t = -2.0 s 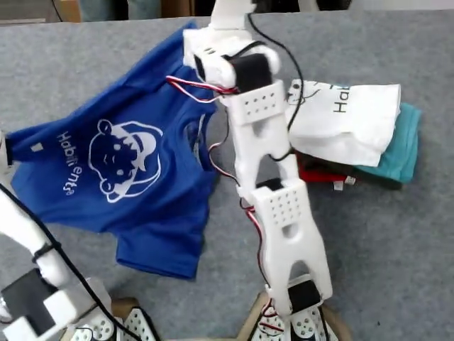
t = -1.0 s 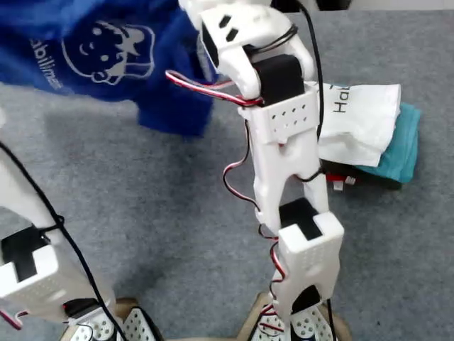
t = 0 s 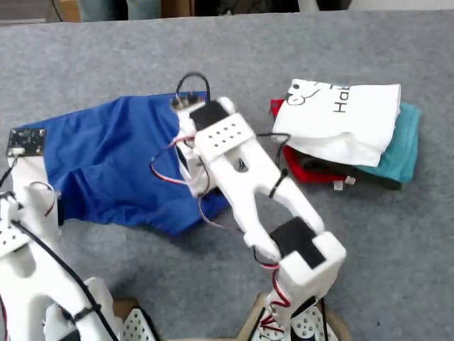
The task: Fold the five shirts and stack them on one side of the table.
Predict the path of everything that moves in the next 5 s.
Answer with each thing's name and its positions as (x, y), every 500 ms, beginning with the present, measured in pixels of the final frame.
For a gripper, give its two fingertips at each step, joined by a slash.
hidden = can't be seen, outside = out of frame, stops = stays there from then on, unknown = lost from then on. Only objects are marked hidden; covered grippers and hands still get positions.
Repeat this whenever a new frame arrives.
right gripper: (196, 186)/(201, 183) (198, 172)/(205, 169) (200, 159)/(208, 154) (201, 145)/(211, 139) (205, 126)/(214, 121) (215, 138)/(227, 133) (222, 192)/(236, 183) (225, 218)/(240, 207) (229, 217)/(243, 207) (230, 216)/(242, 209) (229, 215)/(236, 211)

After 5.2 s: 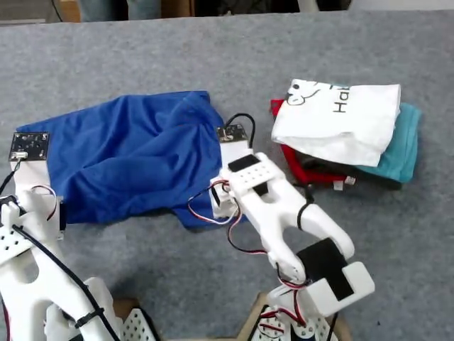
blue printed T-shirt: (137, 159) (136, 159) (127, 142) (134, 131) (153, 170) (153, 166) (149, 149) (150, 156) (148, 160) stops
left gripper: (64, 222)/(60, 217) (59, 219)/(56, 215) (29, 182)/(25, 179) outside (6, 168)/(2, 163) (21, 163)/(17, 158) (40, 157)/(36, 152) (53, 181)/(50, 176) (48, 191)/(46, 185) (50, 203)/(48, 191) (39, 201)/(36, 183)
right gripper: (228, 215)/(234, 212) (228, 206)/(233, 203) (230, 141)/(237, 138) (284, 30)/(298, 30) (235, 7)/(244, 5) (213, 34)/(220, 31) (206, 67)/(213, 65) (209, 114)/(216, 112) (220, 159)/(227, 157) (225, 185)/(236, 178) (221, 173)/(236, 163)

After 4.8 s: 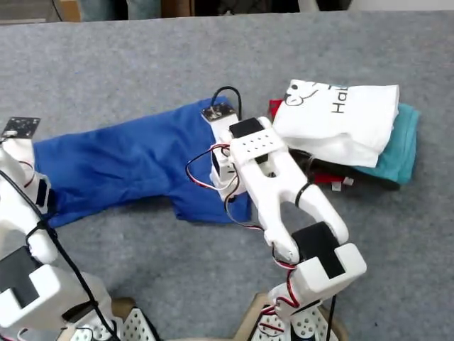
blue printed T-shirt: (146, 163) (146, 163) (146, 162) (146, 161) (146, 161) (145, 161) (144, 162) (143, 162) (139, 161) (135, 161) (133, 161)
left gripper: (54, 212)/(52, 194) (16, 184)/(12, 166) (40, 167)/(35, 146) (36, 159)/(32, 138) (24, 165)/(20, 145) (24, 178)/(20, 161) (31, 193)/(27, 179) (38, 207)/(34, 198) (42, 206)/(38, 197) (45, 204)/(42, 196) (47, 203)/(44, 195)
right gripper: (226, 192)/(241, 181) (214, 146)/(228, 136) (212, 126)/(224, 117) (208, 117)/(219, 107) (210, 147)/(221, 133) (210, 174)/(218, 160) (207, 193)/(212, 182) (204, 212)/(206, 204) (195, 183)/(198, 175) (187, 153)/(190, 145) (187, 132)/(191, 116)

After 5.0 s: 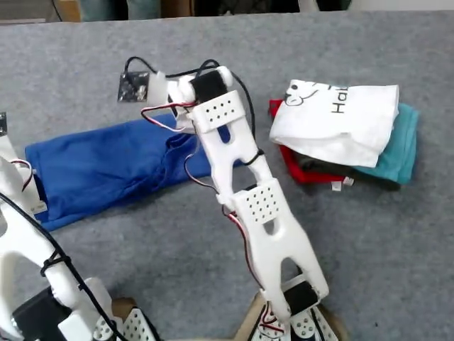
blue printed T-shirt: (133, 161) (133, 161) (133, 160) (134, 159) (134, 157) (132, 156) (127, 155) (127, 153) (140, 150) stops
left gripper: (47, 203)/(44, 195) (49, 201)/(46, 193) (53, 190)/(49, 182) (57, 180)/(51, 171) (48, 173)/(43, 166) (55, 160)/(51, 154) (79, 141)/(74, 138) (114, 126)/(108, 125) (170, 115)/(161, 115) (138, 75)/(113, 82) outside
right gripper: (187, 132)/(191, 116) (182, 144)/(187, 128) (182, 141)/(188, 125) (185, 131)/(194, 115) (187, 129)/(196, 112) (215, 115)/(227, 99) (264, 93)/(278, 76) (304, 76)/(320, 59) (301, 78)/(317, 61) (253, 88)/(270, 71) (179, 124)/(195, 105)

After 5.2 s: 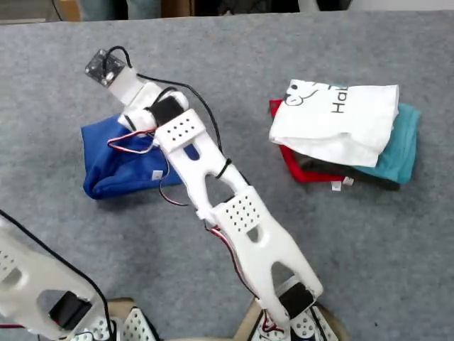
left gripper: outside outside outside (46, 141)/(50, 127) (90, 132)/(98, 118) (103, 131)/(109, 119) (94, 127)/(101, 113) (37, 138)/(43, 123) (37, 169)/(40, 156) (40, 186)/(41, 174) (33, 190)/(34, 179)
right gripper: (150, 138)/(165, 119) (163, 153)/(175, 137) (181, 161)/(191, 146) (192, 153)/(202, 139) (190, 143)/(200, 129) (184, 134)/(195, 121) (189, 119)/(201, 106) (172, 129)/(187, 117) (161, 146)/(181, 144) (159, 149)/(175, 151) (160, 141)/(167, 142)

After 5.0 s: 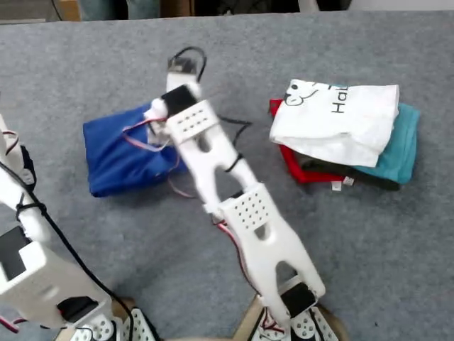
blue printed T-shirt: (140, 146) (238, 104) (330, 103) (344, 116) stops
left gripper: (33, 190)/(34, 179) (25, 199)/(30, 192) (31, 198)/(37, 193) (57, 186)/(68, 185) (83, 194)/(99, 192) (103, 251)/(116, 249) (109, 264)/(121, 261) (111, 267)/(123, 264) stops
right gripper: (160, 141)/(167, 142) (250, 96)/(257, 97) (353, 95)/(360, 98) (378, 115)/(388, 118) (375, 134)/(390, 140) (305, 204)/(315, 205) (283, 237)/(291, 237) (283, 250)/(291, 250) stops

